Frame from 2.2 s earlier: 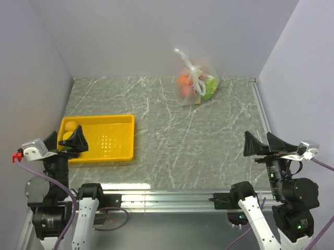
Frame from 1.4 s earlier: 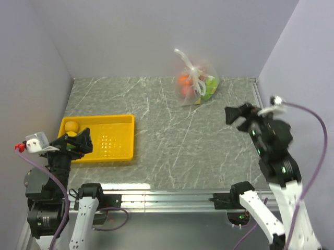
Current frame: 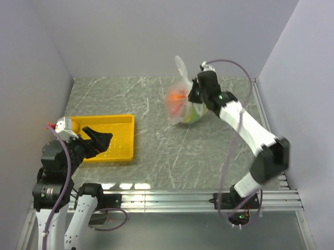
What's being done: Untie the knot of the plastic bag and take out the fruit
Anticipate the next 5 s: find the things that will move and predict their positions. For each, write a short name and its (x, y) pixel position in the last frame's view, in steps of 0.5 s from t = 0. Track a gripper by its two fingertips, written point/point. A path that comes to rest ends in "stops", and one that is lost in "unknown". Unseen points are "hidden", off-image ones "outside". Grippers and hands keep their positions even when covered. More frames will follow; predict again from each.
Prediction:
clear plastic bag: (185, 102) (185, 125) (183, 143) (182, 150) (180, 152) (182, 152) (178, 150) (177, 150) (177, 154) (177, 164) (181, 140)
bumpy green fruit: (190, 117) (191, 137) (194, 151) (192, 156) (190, 158) (186, 162) (183, 161) (182, 161) (183, 164) (183, 173) (182, 153)
orange: (176, 98) (170, 120) (167, 137) (166, 143) (166, 144) (168, 140) (170, 141) (171, 141) (171, 146) (168, 158) (173, 141)
green apple: (199, 110) (199, 130) (200, 141) (199, 147) (198, 149) (199, 153) (199, 155) (199, 156) (199, 159) (197, 164) (199, 150)
red apple: hidden hidden (187, 129) (186, 130) (185, 132) (189, 132) (190, 135) (190, 136) (190, 138) (188, 145) (200, 137)
pink peach: (175, 109) (171, 132) (169, 151) (168, 156) (168, 158) (165, 157) (159, 156) (157, 157) (156, 160) (153, 171) (159, 145)
dark plum: hidden hidden hidden hidden (182, 146) (184, 147) (183, 147) (183, 147) (183, 150) (183, 158) (187, 142)
robot's left gripper: (96, 139)/(111, 133) (121, 142)/(131, 135) (156, 139)/(170, 136) (172, 140)/(184, 139) (168, 148)/(168, 148) (150, 150)/(150, 150) (139, 144)/(151, 140) (150, 127)/(167, 126) (168, 133)/(171, 133) (148, 154)/(148, 154) (160, 92)/(160, 92)
robot's right gripper: (190, 96)/(190, 96) (172, 151)/(180, 150) (195, 119)/(208, 119) (189, 132)/(201, 131) (190, 137)/(190, 137) (219, 137)/(219, 137) (212, 133)/(223, 137) (184, 137)/(197, 135) (200, 150)/(203, 150) (213, 146)/(213, 146) (226, 121)/(226, 121)

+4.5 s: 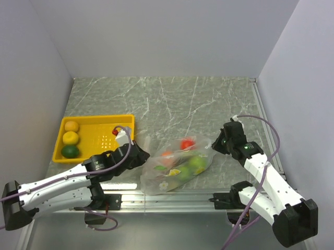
clear plastic bag: (177, 164) (181, 140) (183, 144) (183, 144) (183, 144) (180, 133) (180, 134) (178, 132) (176, 134) (176, 133) (174, 142)
bumpy green fruit: (183, 173) (182, 154) (181, 134) (181, 134) hidden (181, 135) (181, 135) (181, 137) (175, 145) (172, 146) (173, 149)
orange: (168, 158) (173, 141) (173, 124) (172, 124) (172, 124) (173, 124) (173, 124) (172, 122) (169, 132) (165, 138) (165, 139)
green apple: (197, 164) (199, 150) (195, 137) (195, 136) hidden (194, 134) (194, 132) (195, 130) (191, 145) (192, 147) (186, 145)
red apple: (188, 145) (200, 137) (196, 122) hidden (197, 122) hidden hidden hidden (194, 131) (193, 132) (191, 130)
pink peach: (153, 171) (159, 145) (158, 123) (158, 123) (158, 123) (159, 118) (159, 118) (159, 116) (156, 122) (157, 125) (158, 125)
dark plum: (183, 158) (187, 142) (185, 125) hidden hidden hidden hidden (185, 124) (183, 131) (179, 135) (180, 130)
robot's left gripper: (148, 154)/(148, 154) (160, 91)/(160, 91) (151, 147)/(153, 146) (147, 138)/(161, 139) (145, 138)/(159, 141) (146, 153)/(156, 160) (172, 136)/(183, 149) (174, 143)/(184, 152) (163, 170)/(174, 176) (167, 157)/(181, 162) (158, 159)/(173, 162)
robot's right gripper: (213, 146)/(213, 146) (226, 121)/(226, 121) (212, 145)/(220, 148) (181, 142)/(192, 135) (182, 148)/(190, 141) (186, 123)/(186, 123) (184, 124)/(184, 124) (189, 120)/(189, 120) (200, 103)/(201, 103) (180, 110)/(192, 108) (204, 151)/(214, 154)

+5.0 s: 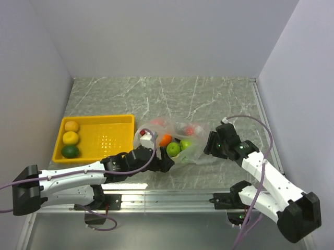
clear plastic bag: (174, 142) (170, 140) (168, 138) (166, 137) (164, 137) (166, 139) (167, 146) (168, 153) (173, 147) (172, 142) (171, 142)
bumpy green fruit: (173, 149) (170, 149) (167, 149) (167, 148) (167, 146) (171, 147) (171, 153) (169, 158) (173, 154) stops
orange: (165, 140) (161, 137) hidden hidden (155, 136) (157, 142) (157, 148) (157, 153) (163, 146) hidden (164, 145)
green apple: (186, 145) (184, 146) (182, 146) (182, 146) (181, 146) (183, 145) (182, 149) (181, 152) (185, 149) (189, 148) (188, 151)
red apple: (192, 130) (186, 128) (181, 127) (181, 127) (180, 127) (180, 129) (177, 134) (178, 138) (184, 135) stops
pink peach: (159, 124) (153, 126) hidden hidden (144, 127) (143, 134) (141, 141) (144, 144) hidden (155, 135) hidden
dark plum: (180, 130) (174, 131) hidden hidden (168, 136) hidden (164, 142) (168, 144) (173, 140) stops
robot's left gripper: (159, 159)/(173, 162) (158, 150)/(172, 150) (171, 136)/(184, 134) (178, 153)/(191, 157) (168, 156)/(182, 159) (172, 167)/(185, 175) (171, 143)/(186, 150) (147, 159)/(159, 159) (153, 151)/(165, 149) (164, 139)/(176, 140) (157, 132)/(169, 131)
robot's right gripper: (204, 151)/(213, 153) (205, 142)/(214, 145) (202, 154)/(211, 156) (199, 132)/(208, 132) (184, 128)/(192, 127) (191, 150)/(199, 150) (193, 148)/(197, 148) (201, 156)/(201, 156) (206, 153)/(211, 155) (194, 137)/(201, 137) (198, 154)/(198, 154)

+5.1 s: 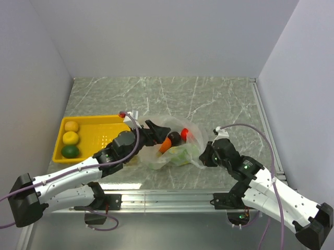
robot's left gripper: (157, 130)/(169, 128) (167, 127)/(178, 126) (178, 143)/(191, 146) (177, 167)/(191, 173) (168, 143)/(185, 144) (166, 142)/(182, 143) (164, 141)/(180, 141) (164, 144)/(180, 144) (165, 152)/(180, 152) (165, 154)/(179, 154) (168, 152)/(180, 152)
robot's right gripper: (200, 157)/(200, 157) (203, 160)/(204, 160) (204, 157)/(204, 157) (205, 158)/(207, 158) (207, 161)/(208, 161) (203, 150)/(213, 153) (188, 140)/(201, 143) (189, 151)/(194, 153) (195, 152)/(195, 152) (191, 152)/(191, 152) (194, 151)/(194, 151)

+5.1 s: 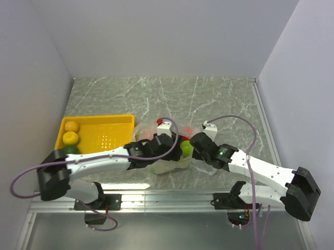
bumpy green fruit: hidden hidden (103, 119) (106, 139) (117, 134) (109, 127) stops
orange: hidden (164, 143) (164, 143) (164, 143) (164, 143) (164, 143) (165, 145) (165, 147) (166, 144) (164, 133) (126, 111)
robot's left gripper: (169, 150)/(181, 152) (152, 120)/(163, 120) (94, 127)/(103, 118) (91, 141)/(103, 127) (117, 122)/(134, 119) (166, 132)/(179, 142) (168, 138)/(179, 147) (163, 136)/(175, 148) (162, 143)/(172, 153) (165, 137)/(176, 147) (121, 111)/(136, 108)

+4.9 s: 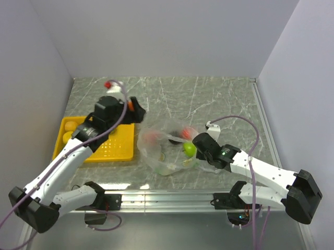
clear plastic bag: (173, 147) (173, 147) (173, 148) (176, 150) (178, 150) (180, 145) stops
orange: (129, 107) (107, 136) (123, 135) (122, 135) stops
green apple: (190, 149) (190, 149) (190, 149) (192, 149) (193, 150) (193, 149) (180, 145) (144, 123) (103, 139) (108, 148) hidden
red apple: (188, 134) (188, 134) (188, 134) (190, 134) hidden hidden (195, 134) stops
pink peach: (151, 137) (151, 137) (151, 139) hidden (155, 136) (159, 129) (159, 131) (160, 134) (160, 134) (160, 134) hidden
robot's left gripper: (130, 112)/(145, 112) (100, 140)/(114, 131) (113, 130)/(129, 123) (172, 136)/(186, 138) (182, 146)/(198, 147) (189, 143)/(202, 142) (183, 144)/(196, 143) (152, 118)/(165, 116) (90, 141)/(102, 129) (100, 135)/(115, 125) (170, 129)/(184, 136)

